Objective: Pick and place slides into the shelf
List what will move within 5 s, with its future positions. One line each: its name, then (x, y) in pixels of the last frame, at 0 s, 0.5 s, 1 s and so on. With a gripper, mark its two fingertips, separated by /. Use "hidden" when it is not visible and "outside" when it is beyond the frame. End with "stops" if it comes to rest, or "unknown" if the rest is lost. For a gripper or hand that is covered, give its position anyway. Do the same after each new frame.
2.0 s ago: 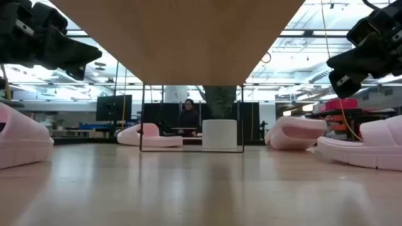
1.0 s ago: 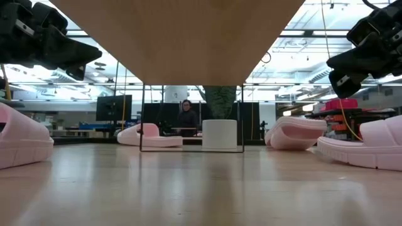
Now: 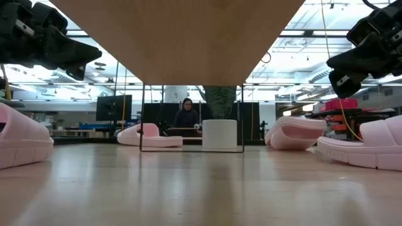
robot's left gripper: (105, 56)/(103, 54) (105, 56)/(103, 54) (107, 57)/(105, 54) (107, 56)/(105, 52) (107, 58)/(105, 55) (109, 56)/(109, 55) outside outside outside outside outside
robot's right gripper: (329, 62)/(328, 63) (329, 62)/(328, 63) (329, 62)/(328, 63) (329, 62)/(328, 63) (329, 61)/(328, 63) (320, 58)/(319, 59) outside/(298, 2) outside outside outside outside

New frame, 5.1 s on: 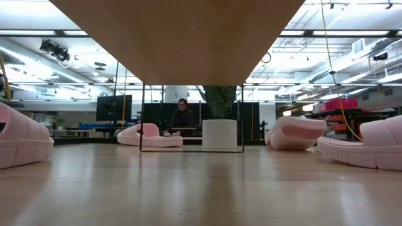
pink slide sandal: (296, 133) (296, 133) (296, 133) (296, 133) (296, 134) (295, 134) (290, 134) (289, 126) (289, 79) (287, 33) hidden
robot's left gripper: outside (163, 8)/(164, 6) (156, 17)/(159, 15) (151, 22)/(155, 20) (150, 23)/(154, 20) (148, 25)/(153, 23) (147, 26)/(152, 24) (148, 26)/(152, 23) stops
robot's right gripper: outside (308, 3)/(300, 14) (348, 40)/(332, 50) (355, 98)/(335, 97) (354, 120)/(322, 112) (327, 137)/(305, 122) (300, 137)/(289, 121) (293, 123)/(291, 120) (292, 47)/(291, 47) (293, 10)/(293, 10) outside

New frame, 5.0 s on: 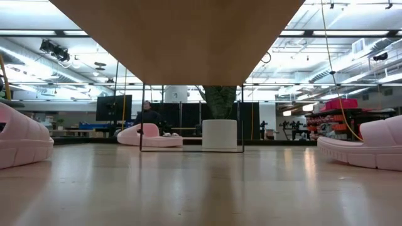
robot's left gripper: (149, 23)/(153, 21) (150, 23)/(155, 22) (150, 27)/(156, 26) (156, 23)/(161, 20) (163, 13)/(167, 10) (167, 6)/(170, 3) (168, 2)/outside stops

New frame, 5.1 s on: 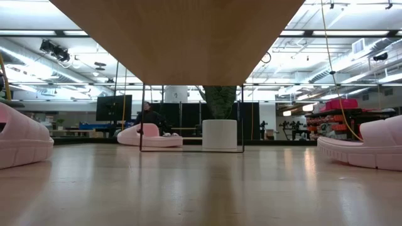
robot's left gripper: (167, 3)/outside (168, 1)/outside outside (127, 12)/(131, 9) (133, 35)/(137, 34) (138, 56)/(143, 55) (136, 101)/(142, 100) (124, 109)/(134, 105) (119, 130)/(130, 127) (117, 137)/(128, 135) (133, 143)/(143, 137)
robot's right gripper: outside outside outside outside (301, 0)/(306, 6) (291, 5)/(294, 11) (292, 2)/(294, 9) (291, 3)/(293, 10) (283, 13)/(286, 19) stops

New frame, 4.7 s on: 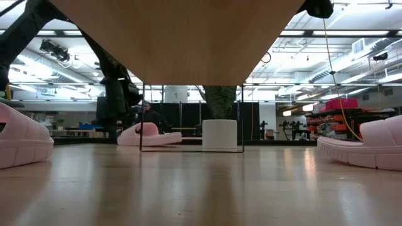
pink slide sandal: (148, 135) (153, 136) (158, 127) hidden hidden hidden hidden hidden hidden hidden hidden
robot's left gripper: (120, 141)/(131, 138) (135, 143)/(141, 140) (141, 115)/(143, 114) (139, 48)/(140, 47) outside outside outside outside outside outside outside

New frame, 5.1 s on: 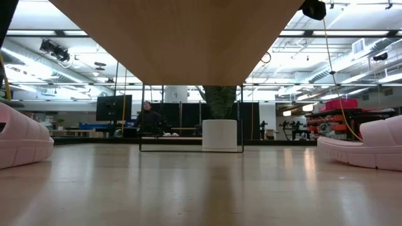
robot's left gripper: outside outside outside outside outside outside outside (274, 5)/outside (226, 32)/(233, 24) (229, 36)/(230, 35) (242, 33)/(243, 33)
robot's right gripper: (283, 12)/(284, 15) (283, 13)/(284, 16) (283, 13)/(284, 16) (283, 13)/(284, 16) (283, 13)/(284, 16) (283, 13)/(284, 16) (283, 13)/(284, 16) (284, 13)/(285, 17) (289, 18)/(290, 22) stops

